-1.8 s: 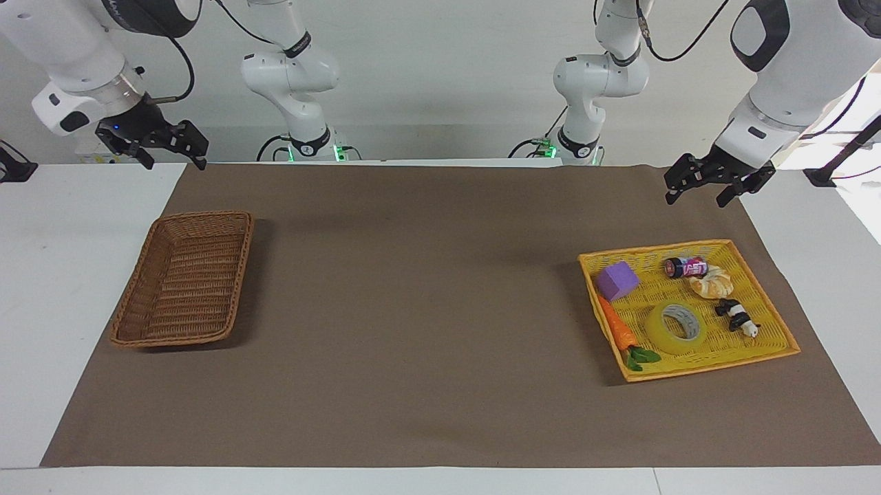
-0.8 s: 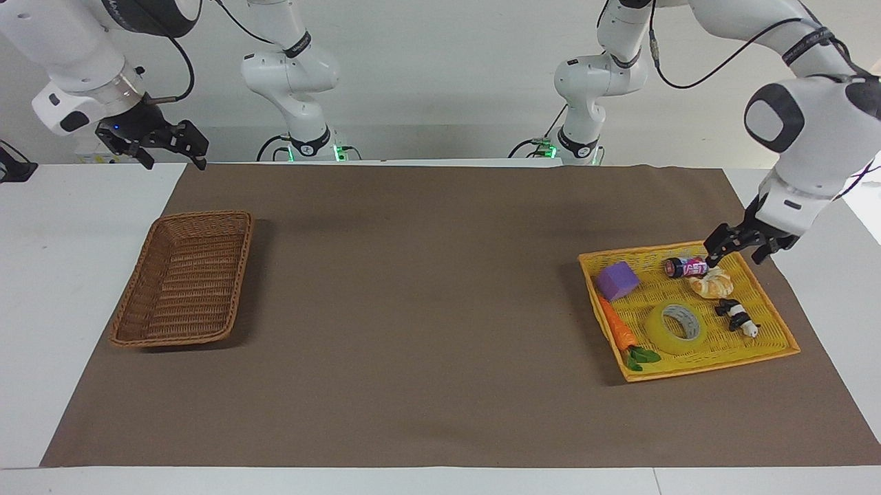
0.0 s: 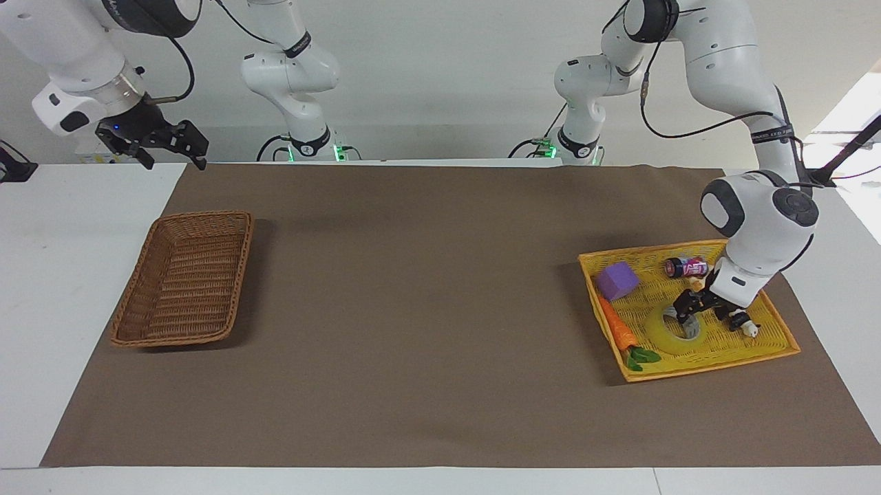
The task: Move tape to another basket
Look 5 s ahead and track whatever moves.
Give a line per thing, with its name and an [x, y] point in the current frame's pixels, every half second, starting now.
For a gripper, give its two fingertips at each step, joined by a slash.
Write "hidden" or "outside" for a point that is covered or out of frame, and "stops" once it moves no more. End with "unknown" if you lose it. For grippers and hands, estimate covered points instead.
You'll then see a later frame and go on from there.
yellow tape roll: [676, 327] [676, 327] [677, 326] [633, 309] [515, 268] [425, 237] [421, 237] [431, 243] [439, 247] stops
robot's left gripper: [683, 322]/[719, 318] [677, 331]/[710, 328] [690, 332]/[701, 331] [679, 321]/[688, 320] [501, 272]/[510, 272] [430, 243]/[439, 244] [434, 246]/[444, 247] [443, 252]/[453, 252] [452, 257]/[462, 257] stops
robot's right gripper: [152, 165]/[201, 166] [152, 165]/[201, 166] [152, 165]/[201, 166] [152, 165]/[201, 166] [152, 165]/[201, 166] [152, 165]/[201, 166] [179, 175]/[224, 170] [296, 217]/[319, 198] [372, 252]/[385, 233] [409, 254]/[420, 236] [424, 255]/[433, 243]

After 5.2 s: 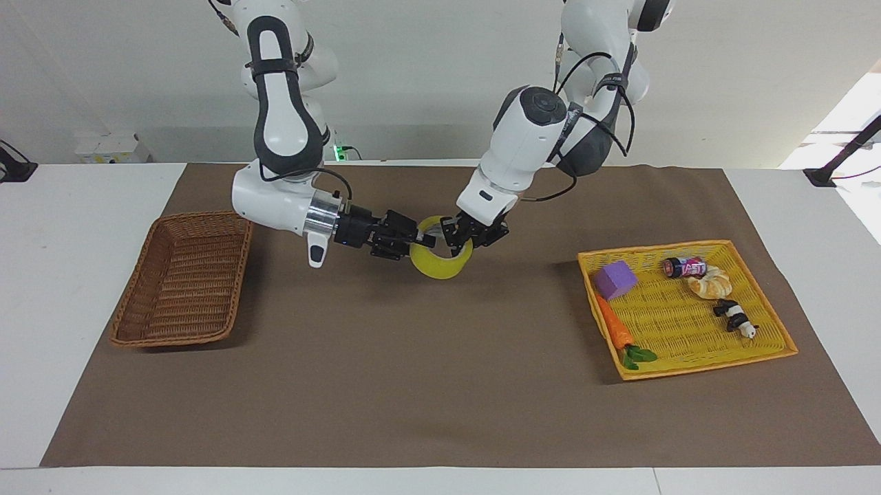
yellow tape roll: [440, 247] [384, 248] [287, 250] [219, 243] [196, 246] [200, 254] [200, 258] [196, 263] stops
robot's left gripper: [454, 257]/[463, 257] [455, 243]/[483, 243] [626, 218]/[662, 214] [724, 225]/[764, 217] [745, 221]/[784, 210] [736, 210]/[777, 201] [737, 164]/[783, 158] [722, 171]/[769, 166] [717, 183]/[762, 178] stops
robot's right gripper: [426, 254]/[434, 243] [418, 258]/[427, 247] [274, 263]/[282, 253] [186, 236]/[191, 225] [184, 252]/[189, 241] [187, 259]/[194, 248] [186, 264]/[197, 251] [167, 276]/[191, 258] [112, 252]/[152, 236] [89, 184]/[138, 186] [125, 170]/[174, 173]

